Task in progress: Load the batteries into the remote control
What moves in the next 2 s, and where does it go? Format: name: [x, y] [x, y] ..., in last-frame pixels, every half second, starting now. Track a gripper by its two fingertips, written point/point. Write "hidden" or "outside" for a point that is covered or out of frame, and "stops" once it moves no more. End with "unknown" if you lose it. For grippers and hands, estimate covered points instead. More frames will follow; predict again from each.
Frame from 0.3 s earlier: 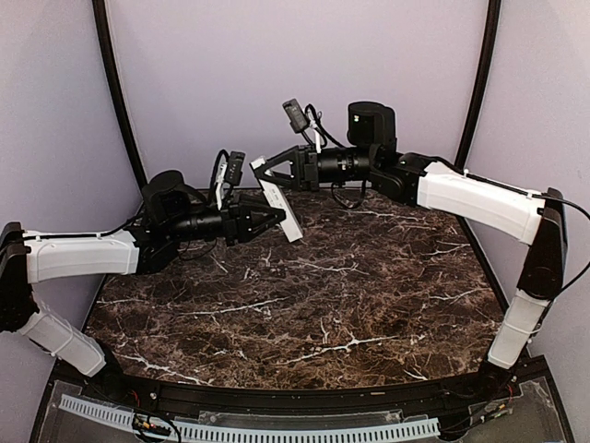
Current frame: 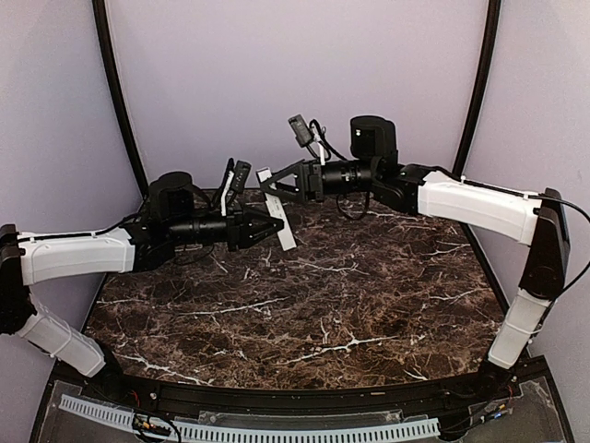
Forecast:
white remote control: [277, 209] [268, 243] [258, 286] [254, 302] [254, 302]
robot's left gripper: [278, 220]/[282, 224] [262, 244]/[270, 247] [250, 297]/[258, 304] [237, 298]/[253, 318] [212, 205]/[242, 212]
robot's right gripper: [263, 187]/[269, 182] [298, 171]/[319, 168] [318, 193]/[347, 188] [321, 191]/[350, 185] [385, 202]/[415, 206]

